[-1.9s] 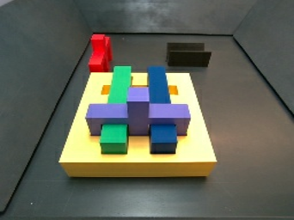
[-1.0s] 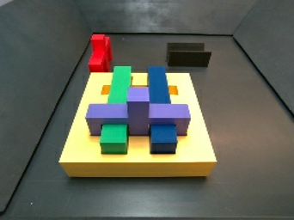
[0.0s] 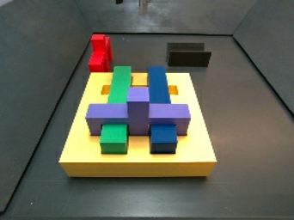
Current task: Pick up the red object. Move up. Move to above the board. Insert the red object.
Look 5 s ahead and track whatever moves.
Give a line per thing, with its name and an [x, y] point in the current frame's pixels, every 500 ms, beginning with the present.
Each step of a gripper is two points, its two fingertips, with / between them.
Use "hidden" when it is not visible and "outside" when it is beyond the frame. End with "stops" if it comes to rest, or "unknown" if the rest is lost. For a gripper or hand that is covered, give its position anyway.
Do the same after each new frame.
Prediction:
red three-pronged block: [101, 55] [101, 55] [101, 55] [101, 55] [101, 55] [101, 55] [101, 54] [101, 54] [102, 52] [104, 52] [102, 44]
robot gripper: [143, 14]/[119, 4] [126, 29]/[113, 14] [112, 43]/[110, 27] [98, 55]/[106, 38] [94, 58]/[100, 39] [98, 56]/[103, 39] [99, 52]/[102, 41] [100, 50]/[102, 43] [101, 49]/[103, 42] [103, 48]/[105, 41] [101, 38]/[103, 32]

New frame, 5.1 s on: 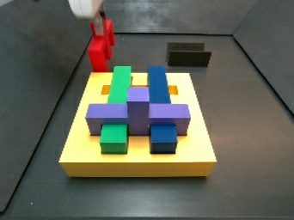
red three-pronged block: [101, 41] [90, 7] [88, 2] [142, 4] [175, 4] [177, 2] [165, 1] [156, 4] [143, 15] [143, 41] [141, 48]
robot gripper: [100, 35]/[102, 28] outside outside outside outside outside outside outside outside [129, 25]/[154, 24] [128, 36]/[151, 34]

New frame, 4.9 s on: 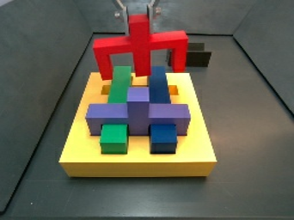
red three-pronged block: [141, 47] [140, 52] [140, 54] [141, 55] [142, 54] [143, 54] [142, 52] [140, 55] [140, 55] stops
robot gripper: [128, 35]/[151, 33] [127, 41]/[151, 39] [128, 44]/[151, 42] [129, 43]/[152, 42] [130, 43]/[153, 41] [131, 43]/[154, 41] [129, 41]/[153, 40] [127, 44]/[151, 43] stops

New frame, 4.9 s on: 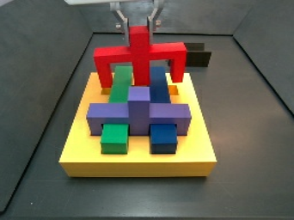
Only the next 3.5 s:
red three-pronged block: [140, 57] [139, 60] [137, 62] [139, 68] [141, 70] [142, 70] [140, 70] [139, 70]
robot gripper: [128, 46]/[151, 44] [126, 49]/[150, 47] [125, 52]/[148, 51] [128, 58]/[150, 57] [130, 60]/[152, 58] [131, 59]/[153, 58] [130, 60]/[151, 60] [129, 60]/[151, 60]

